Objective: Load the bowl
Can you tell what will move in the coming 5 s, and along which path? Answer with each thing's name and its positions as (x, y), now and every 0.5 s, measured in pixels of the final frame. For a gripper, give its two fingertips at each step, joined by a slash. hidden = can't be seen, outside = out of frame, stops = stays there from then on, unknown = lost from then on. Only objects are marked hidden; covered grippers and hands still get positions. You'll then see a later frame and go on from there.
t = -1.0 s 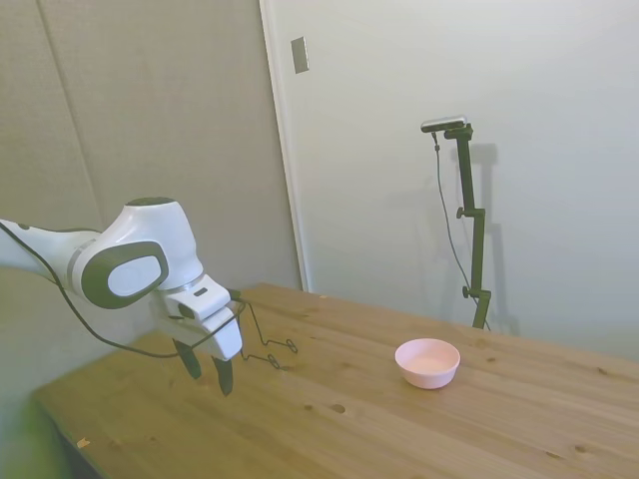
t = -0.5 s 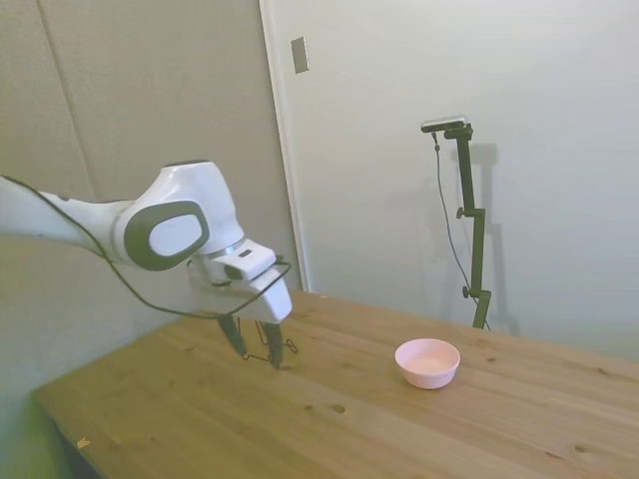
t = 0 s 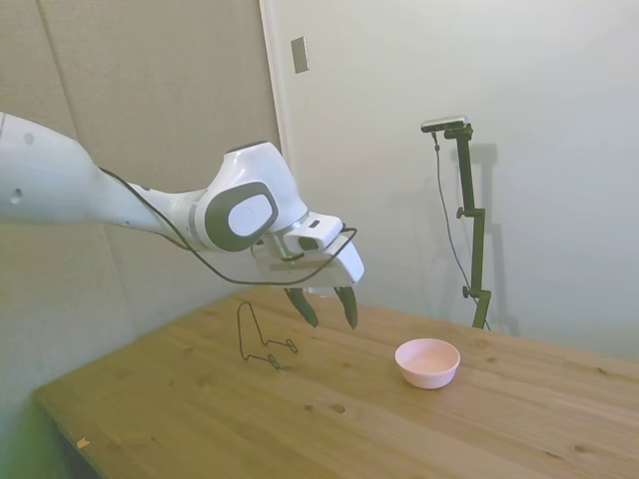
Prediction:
pink bowl: (427, 363) (427, 363) (427, 363) (427, 363) (429, 364) (440, 366) (391, 345) (341, 324) (302, 312) (280, 312) (273, 315)
gripper: (351, 323)/(316, 321) (417, 334)/(381, 333) (426, 350)/(392, 347) (424, 361)/(391, 357) (420, 365)/(400, 361) (415, 366)/(408, 364) (385, 332)/(385, 332) (309, 297)/(309, 297) (284, 297)/(284, 297) (262, 299)/(262, 299) (254, 303)/(254, 303)

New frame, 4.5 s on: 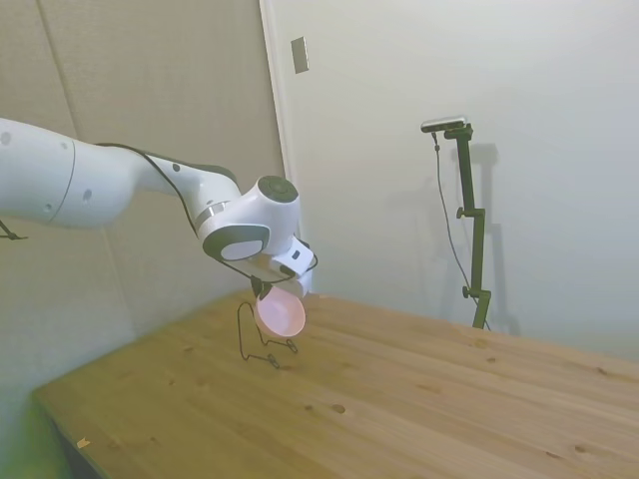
pink bowl: (280, 312) (273, 315) (267, 318) (265, 320) (265, 322) (265, 327) (264, 330) stops
gripper: (262, 299)/(262, 299) (254, 303)/(254, 303) (248, 304)/(248, 304) (249, 304)/(249, 304) (249, 307)/(249, 307) (252, 312)/(252, 312) (251, 314)/(251, 314) (250, 316)/(250, 316) (254, 319)/(246, 313) (262, 307)/(242, 294) (249, 305)/(218, 283)

